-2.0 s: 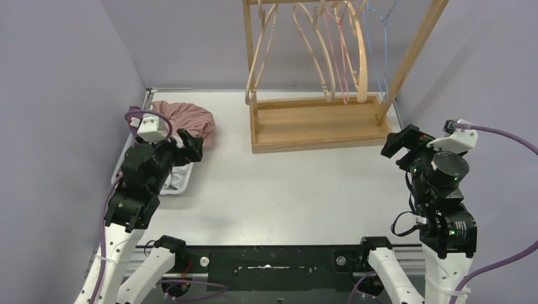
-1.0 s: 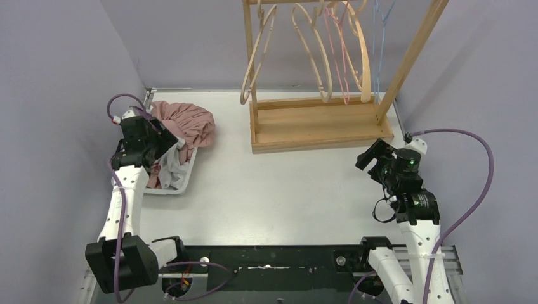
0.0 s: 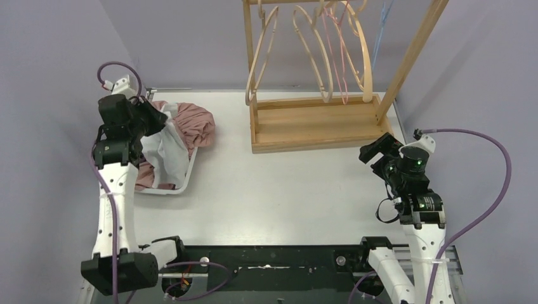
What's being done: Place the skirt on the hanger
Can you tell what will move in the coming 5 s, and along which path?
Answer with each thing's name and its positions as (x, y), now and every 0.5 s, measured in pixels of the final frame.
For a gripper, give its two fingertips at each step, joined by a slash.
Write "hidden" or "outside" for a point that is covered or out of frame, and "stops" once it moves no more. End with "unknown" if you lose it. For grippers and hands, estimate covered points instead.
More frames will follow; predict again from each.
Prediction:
white skirt: (166, 149) (227, 137) (242, 207) (242, 207) (242, 207) (242, 207) (242, 207) (242, 207) (272, 207) (310, 207) (304, 202)
robot's left gripper: (165, 116)/(165, 116) (198, 113)/(198, 113) (217, 177)/(223, 174) (220, 187)/(232, 182) (221, 192)/(233, 188) (228, 208)/(240, 205) (227, 216)/(238, 213) (225, 216)/(237, 212) (229, 220)/(241, 217) (275, 220)/(292, 230) (284, 217)/(299, 230)
robot's right gripper: (364, 148)/(382, 162) (363, 145)/(381, 158) (339, 164)/(356, 177) (288, 194)/(305, 199) (267, 206)/(270, 206) (291, 201)/(291, 201) (273, 214)/(290, 213) (266, 215)/(273, 214) (306, 221)/(306, 221) (326, 223)/(326, 223) (324, 221)/(324, 221)

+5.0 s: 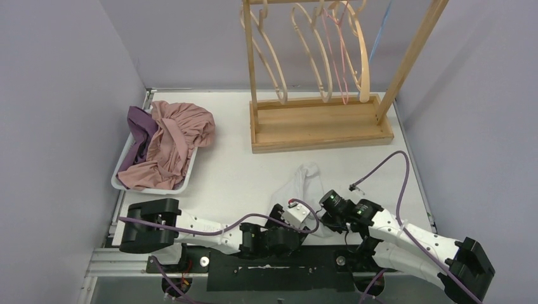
white skirt: (303, 202) (305, 201) (288, 196) (279, 192) (277, 188) (282, 188) (288, 193) (292, 198) (292, 198) (291, 197) (289, 189)
robot's left gripper: (284, 218)/(299, 231) (277, 214)/(277, 214) (236, 168)/(236, 168) (221, 179)/(231, 175) (237, 214)/(248, 208) (244, 204)/(244, 204) (224, 224)/(235, 218) (228, 195)/(239, 188) (231, 185)/(240, 181) (241, 189)/(244, 188) (240, 182)/(240, 182)
robot's right gripper: (323, 221)/(324, 221) (327, 222)/(327, 222) (329, 217)/(329, 217) (327, 208)/(327, 208) (321, 202)/(321, 202) (333, 199)/(333, 199) (332, 207)/(349, 216) (325, 177)/(341, 184) (319, 170)/(333, 174) (320, 168)/(321, 168) (324, 176)/(325, 176)

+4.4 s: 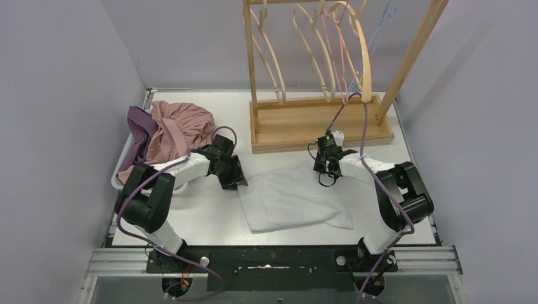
white skirt: (292, 198) (289, 190) (286, 181) (292, 184) (300, 189) (308, 194) (307, 194) (304, 194) stops
robot's left gripper: (238, 188)/(245, 185) (240, 187)/(240, 187) (233, 171)/(233, 171) (227, 171)/(227, 171) (244, 163)/(245, 163) (238, 155)/(247, 151) (263, 203)/(271, 202) (256, 217)/(263, 215) (239, 169)/(247, 164) (225, 71)/(240, 65) (262, 48)/(278, 41)
robot's right gripper: (319, 168)/(323, 169) (323, 177)/(323, 177) (336, 167)/(336, 167) (345, 172)/(345, 172) (344, 170)/(344, 170) (345, 159)/(362, 169) (326, 192)/(342, 201) (315, 180)/(331, 188) (323, 170)/(339, 175) (318, 151)/(337, 150) (312, 152)/(332, 150)

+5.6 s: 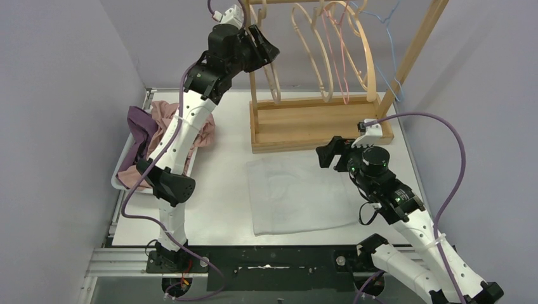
beige wooden hanger: (266, 52) (266, 52) (257, 50) (265, 49) (268, 50) (247, 79) (239, 115) (231, 146) (227, 148) (228, 152) (230, 153)
robot's left gripper: (265, 55)/(276, 51) (257, 51)/(272, 46) (260, 52)/(272, 47) (266, 51)/(268, 51) (257, 46)/(258, 46) (232, 92)/(232, 92) (223, 149)/(224, 149) (222, 151)/(222, 151) (218, 152)/(218, 152) (218, 156)/(219, 156) (221, 159)/(222, 159)
robot's right gripper: (319, 148)/(340, 148) (342, 116)/(365, 121) (337, 114)/(359, 119) (340, 118)/(362, 123) (340, 118)/(362, 123) (322, 121)/(343, 122) (257, 130)/(275, 131) (224, 137)/(240, 143) (220, 138)/(225, 140) (220, 138)/(229, 142) (219, 134)/(225, 139)

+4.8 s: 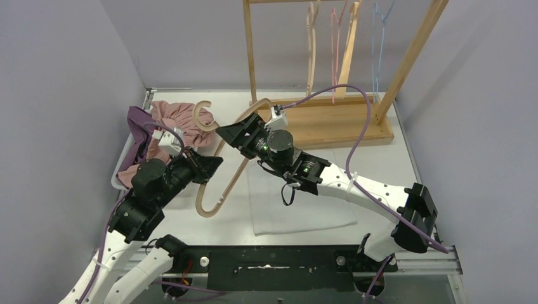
white skirt: (300, 193) (300, 193) (300, 193) (300, 193) (300, 193) (300, 193) (300, 193) (300, 193) (300, 193) (311, 191) (315, 190)
beige wooden hanger: (230, 154) (230, 152) (239, 158) (245, 168) (236, 179) (231, 194) (236, 194) (241, 194) (245, 193) (256, 193) (260, 192)
robot's left gripper: (221, 157)/(221, 157) (221, 157)/(222, 158) (204, 151)/(218, 142) (225, 156)/(225, 156) (219, 165)/(219, 165) (217, 180)/(217, 180) (226, 179)/(228, 178) (228, 181)/(239, 177) (236, 175)/(244, 171) (248, 172)/(253, 169) (238, 166)/(249, 159)
robot's right gripper: (218, 131)/(228, 138) (216, 138)/(217, 139) (222, 151)/(224, 152) (229, 162)/(231, 163) (246, 170)/(259, 172) (253, 188)/(263, 187) (235, 192)/(252, 187) (240, 200)/(256, 195) (242, 197)/(259, 192) (248, 195)/(255, 194) (252, 194)/(255, 194)

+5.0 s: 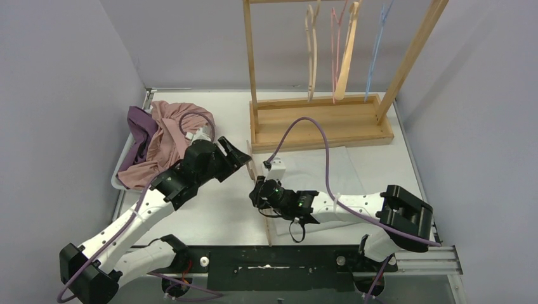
white skirt: (315, 190) (317, 190) (317, 190) (318, 190) (318, 190) (319, 190) (315, 187) (292, 189) (287, 194) stops
beige wooden hanger: (260, 192) (266, 196) (272, 201) (276, 202) (280, 203) (283, 200) (284, 193) (289, 200) (297, 197) (302, 197) (305, 197)
robot's left gripper: (238, 166)/(249, 158) (224, 153)/(235, 144) (250, 191)/(258, 186) (266, 199)/(272, 196) (273, 200)/(280, 197) (276, 195)/(276, 195) (273, 189)/(273, 189) (250, 181)/(250, 181) (235, 206)/(243, 204) (254, 195)/(259, 193) (251, 202)/(254, 201)
robot's right gripper: (252, 194)/(255, 194) (264, 197)/(265, 197) (273, 202)/(273, 202) (282, 208)/(283, 208) (284, 207)/(285, 206) (288, 205)/(288, 205) (286, 202)/(287, 202) (294, 202)/(294, 202) (299, 197)/(300, 197) (305, 199)/(306, 199) (309, 198)/(310, 198)

